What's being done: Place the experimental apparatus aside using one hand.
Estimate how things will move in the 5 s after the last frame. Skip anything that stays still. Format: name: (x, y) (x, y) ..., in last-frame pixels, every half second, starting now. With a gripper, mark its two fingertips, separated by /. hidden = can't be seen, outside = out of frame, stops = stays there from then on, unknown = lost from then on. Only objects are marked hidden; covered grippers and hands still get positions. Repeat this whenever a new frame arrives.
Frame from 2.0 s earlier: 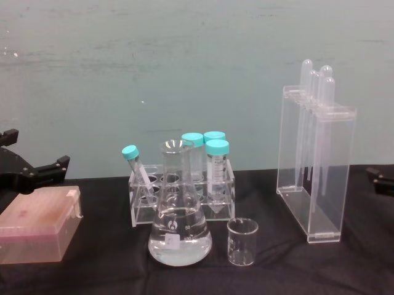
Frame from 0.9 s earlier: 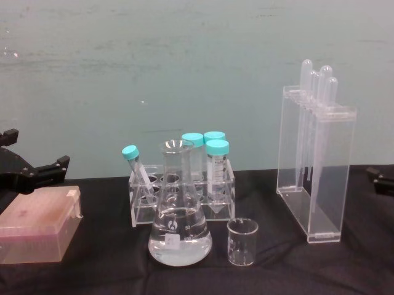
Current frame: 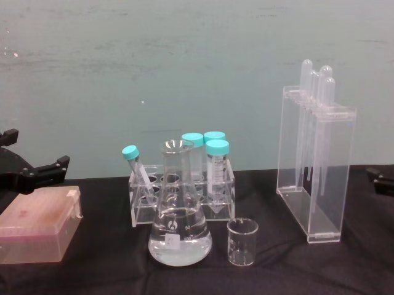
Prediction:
robot's right gripper: (373, 173)/outside (378, 167)/outside (380, 151)/outside (368, 138)/outside (346, 117)/outside (328, 103)/(387, 91) (309, 94)/(367, 83) (301, 91)/(358, 82) (297, 99)/(352, 92) (293, 104)/(347, 98) (292, 106)/(346, 100)

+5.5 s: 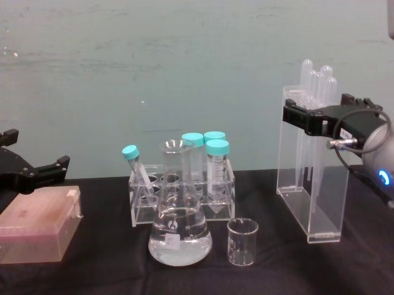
robot's right gripper: (290, 106)/(343, 99) (290, 105)/(343, 99) (289, 107)/(343, 100) (289, 108)/(342, 101) (288, 107)/(341, 101) (288, 107)/(341, 101) (294, 106)/(335, 101) (298, 106)/(331, 102) (299, 105)/(331, 102) (304, 104)/(337, 102) (306, 100)/(339, 98)

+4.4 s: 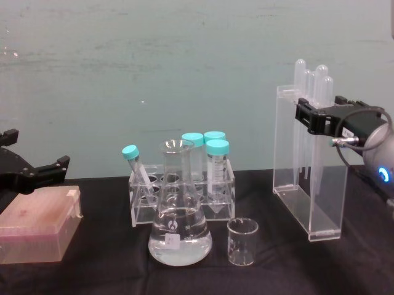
clear acrylic pipette rack with droppers: (311, 155) (315, 154) (319, 152) (323, 149) (329, 145) (338, 142) (349, 138) (360, 136) (372, 136) (384, 136) (392, 136)
robot's right gripper: (303, 105)/(336, 102) (306, 101)/(339, 99) (309, 98)/(342, 96) (313, 94)/(346, 92) (320, 89)/(353, 87) (329, 87)/(362, 84) (340, 83)/(374, 80) (353, 80)/(386, 77) (366, 79)/outside (378, 78)/outside (388, 78)/outside

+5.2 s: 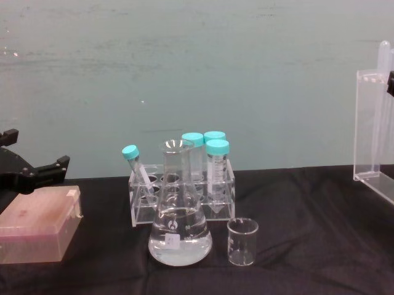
clear acrylic pipette rack with droppers: (393, 136) (393, 137) (393, 138) (393, 141) (393, 145) (393, 149) stops
robot's right gripper: (393, 77)/outside outside outside outside outside outside outside outside outside outside outside

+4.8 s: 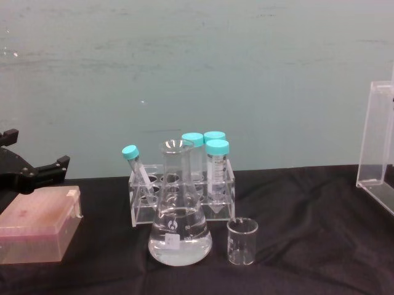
robot's right gripper: outside outside outside outside outside outside (391, 54)/outside (354, 55)/outside (319, 84)/(367, 67) (301, 115)/(347, 96) (286, 143)/(327, 121)

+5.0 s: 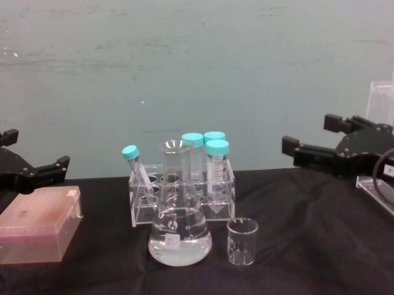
robot's right gripper: (286, 143)/(327, 121) (276, 169)/(313, 144) (269, 191)/(301, 163) (262, 209)/(289, 180) (261, 212)/(287, 182) (261, 212)/(287, 182) (265, 217)/(288, 186) (259, 222)/(281, 189) (250, 230)/(271, 194) (245, 230)/(265, 194) (239, 234)/(259, 199)

